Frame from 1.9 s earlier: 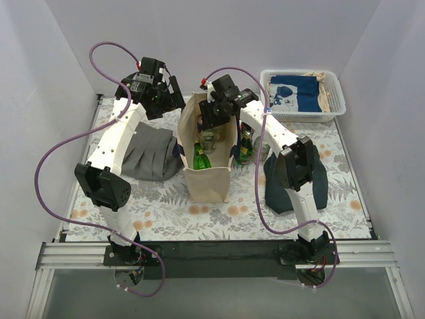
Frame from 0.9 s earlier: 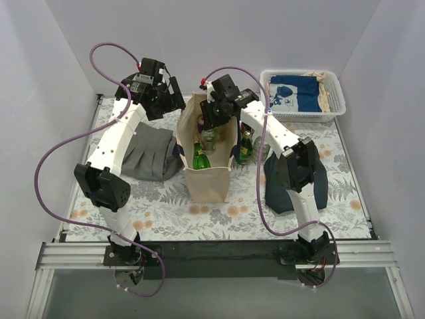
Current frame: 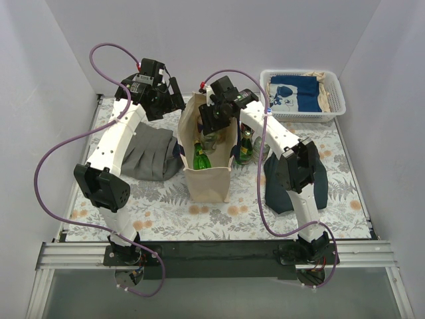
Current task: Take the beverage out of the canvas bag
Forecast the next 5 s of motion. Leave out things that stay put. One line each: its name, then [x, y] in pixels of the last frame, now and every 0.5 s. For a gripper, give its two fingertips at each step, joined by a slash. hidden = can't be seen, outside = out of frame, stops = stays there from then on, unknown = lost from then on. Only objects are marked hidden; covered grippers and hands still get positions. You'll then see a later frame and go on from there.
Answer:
robot's right gripper: [204, 134]/[212, 131] [203, 131]/[211, 128] [203, 132]/[211, 128] [203, 131]/[211, 128] [203, 130]/[211, 127] [205, 128]/[211, 126] [206, 128]/[212, 126] [209, 132]/[214, 130] [209, 127]/[214, 125] [209, 123]/[215, 121] [210, 122]/[216, 120]

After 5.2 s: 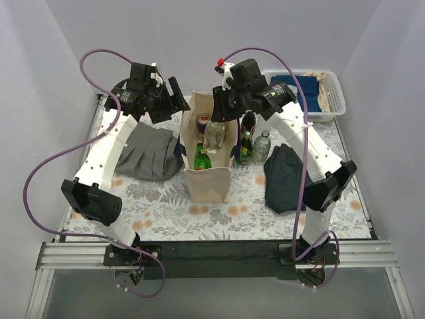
clear glass bottle: [214, 134] [218, 130] [232, 122] [250, 123] [259, 138] [262, 152] [264, 159] [262, 158] [260, 161] stops
robot's right gripper: [212, 119]/[219, 117] [218, 114]/[224, 113] [232, 102]/[240, 100] [254, 100]/[262, 99] [260, 123]/[268, 122] [264, 138]/[271, 137] [266, 148]/[273, 148] [263, 143]/[270, 143] [261, 147]/[268, 147] [258, 148]/[265, 148] [254, 143]/[267, 144]

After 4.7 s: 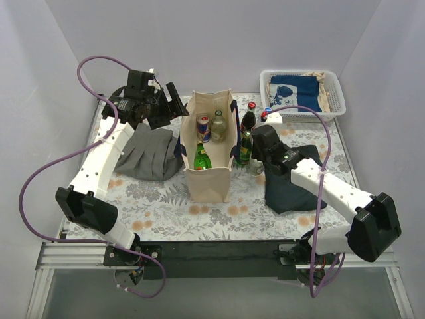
robot's right gripper: [257, 148]/[265, 148] [252, 130]/[266, 131] [210, 90]/[223, 88] [208, 116]/[220, 113] [210, 114]/[222, 110] [214, 110]/[226, 107] [212, 116]/[223, 113] [214, 116]/[223, 114] stops

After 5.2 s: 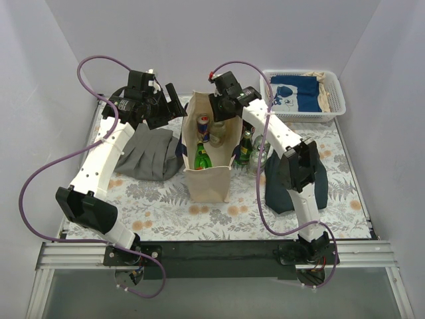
clear glass bottle: [217, 132] [219, 130] [219, 136] [215, 140] [211, 140] [214, 129] [223, 121] [235, 129] [249, 141] [259, 151] [249, 159]
blue and silver can: [203, 128] [210, 128] [212, 130] [210, 130] hidden [210, 130] stops
beige canvas bag: [210, 148] [200, 148] [204, 148] [207, 150] stops
robot's right gripper: [216, 119]/[222, 117] [218, 117]/[224, 115] [217, 123]/[223, 121] [212, 129]/[217, 126] [208, 127]/[213, 124] [211, 116]/[217, 113] [221, 104]/[228, 101] [243, 94]/[251, 92] [265, 108]/[274, 107] [259, 135]/[267, 134] [249, 144]/[256, 143]

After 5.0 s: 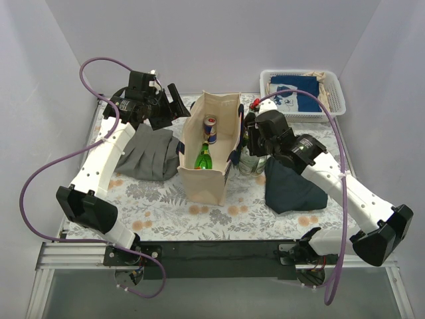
clear glass bottle: [249, 159] [243, 163] stops
robot's right gripper: [249, 144]/[256, 143] [244, 148]/[250, 146] [238, 150]/[245, 148] [239, 150]/[245, 148] [240, 148]/[251, 145] [235, 118]/[248, 116] [195, 95]/[209, 90] [202, 120]/[216, 115] [199, 128]/[212, 123] [205, 126]/[219, 121] [202, 126]/[216, 120]

